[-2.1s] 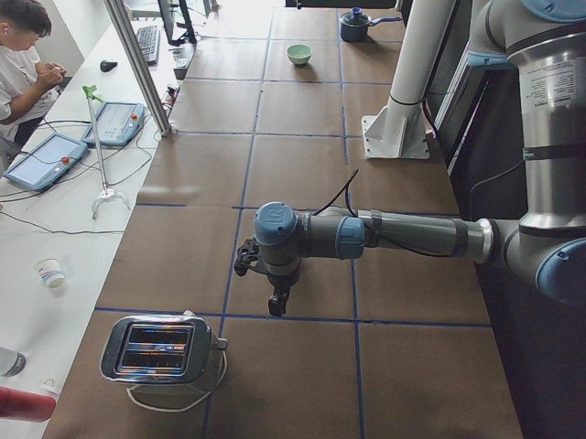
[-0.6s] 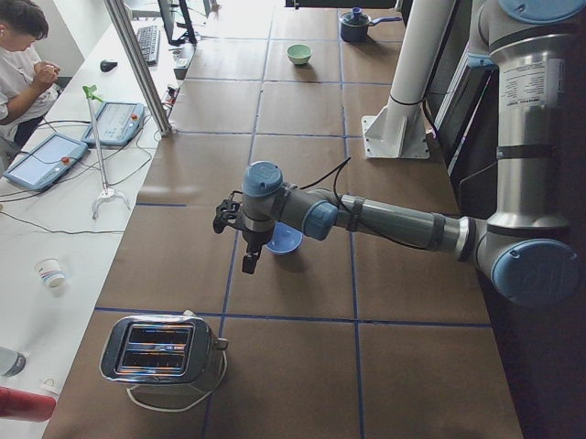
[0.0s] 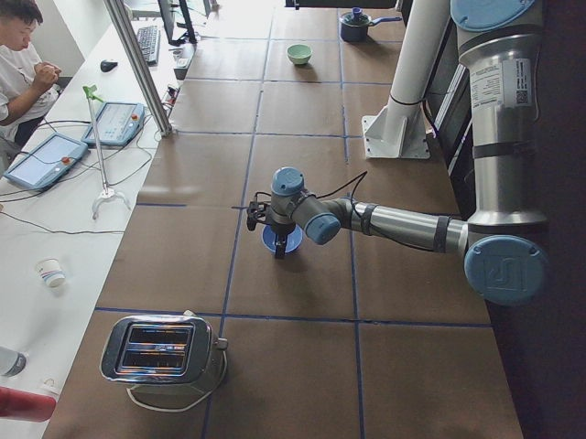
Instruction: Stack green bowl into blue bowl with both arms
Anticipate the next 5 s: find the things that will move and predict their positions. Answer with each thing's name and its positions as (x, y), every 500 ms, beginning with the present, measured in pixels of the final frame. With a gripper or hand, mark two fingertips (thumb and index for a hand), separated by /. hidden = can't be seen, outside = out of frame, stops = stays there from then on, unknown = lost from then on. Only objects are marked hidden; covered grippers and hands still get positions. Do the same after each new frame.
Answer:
blue bowl: (282, 238) (282, 234) (282, 230) (284, 210) (286, 174) (289, 137) (291, 127) stops
hand on the left: (50, 67)/(60, 70) (51, 68)/(60, 72) (53, 70)/(61, 73) (52, 70)/(61, 74) (51, 69)/(59, 73) (49, 68)/(57, 72) (58, 65)/(66, 69) (67, 65)/(75, 70) (67, 72)/(73, 77) stops
hand on the right: (49, 63)/(60, 69) (52, 64)/(62, 70) (55, 65)/(64, 71) (55, 66)/(64, 71) (53, 65)/(62, 71) (52, 65)/(60, 71) (61, 63)/(68, 69) (69, 62)/(75, 69) (67, 65)/(71, 74) stops
robot's left gripper: (280, 257)/(282, 233) (281, 261)/(282, 240) (283, 255)/(283, 251) (275, 210)/(275, 209) (280, 149)/(280, 148) (293, 138)/(293, 137) (294, 140)/(293, 135) (278, 149)/(279, 133) (246, 218)/(257, 196) (266, 317)/(275, 284) (276, 327)/(283, 293)
robot's right gripper: (299, 14)/(296, 7) (299, 14)/(296, 7) (299, 14)/(296, 7) (299, 14)/(296, 7) (299, 14)/(297, 8) (299, 15)/(297, 8) (298, 14)/(296, 8) (293, 14)/(292, 7) (292, 16)/(291, 9) (292, 19)/(291, 13) (292, 36)/(292, 29)

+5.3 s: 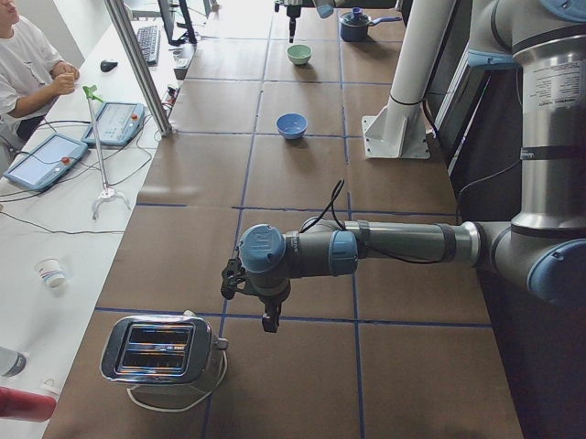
green bowl: (299, 54) (297, 54) (296, 55) (286, 65) (279, 79) (284, 95) (288, 112) (291, 123) stops
hand on the right: (64, 69)/(71, 77) (50, 43)/(51, 44) (36, 16)/(30, 11) (42, 6)/(35, 2) (49, 3)/(42, 0) outside outside outside outside outside outside
robot's right gripper: (293, 47)/(293, 41) (298, 56)/(298, 51) (298, 55)/(298, 55) (288, 60)/(288, 60) (284, 85)/(285, 85) (297, 109)/(298, 109) (301, 116)/(301, 116) (295, 114)/(299, 110) (276, 91)/(281, 81) (267, 49)/(267, 39) (287, 20)/(284, 12)

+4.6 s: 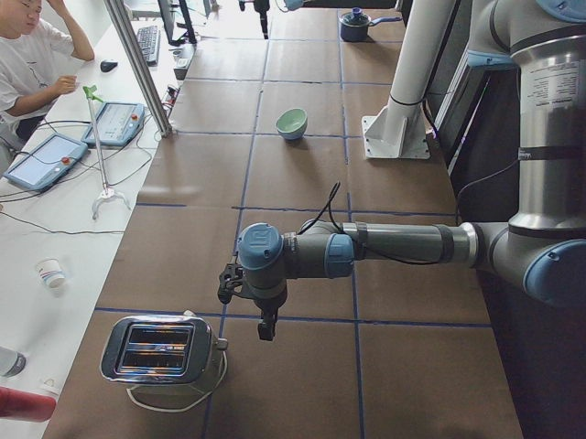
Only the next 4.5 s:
hand on the right: outside outside outside outside outside (50, 3)/(44, 0) (57, 6)/(53, 1) (51, 39)/(49, 38) (43, 77)/(44, 81) (36, 111)/(39, 119)
robot's left gripper: (272, 334)/(279, 300) (271, 331)/(278, 297) (272, 323)/(278, 290) stops
robot's right gripper: (269, 43)/(268, 33) (292, 16)/(289, 8) (306, 10)/(303, 2) stops

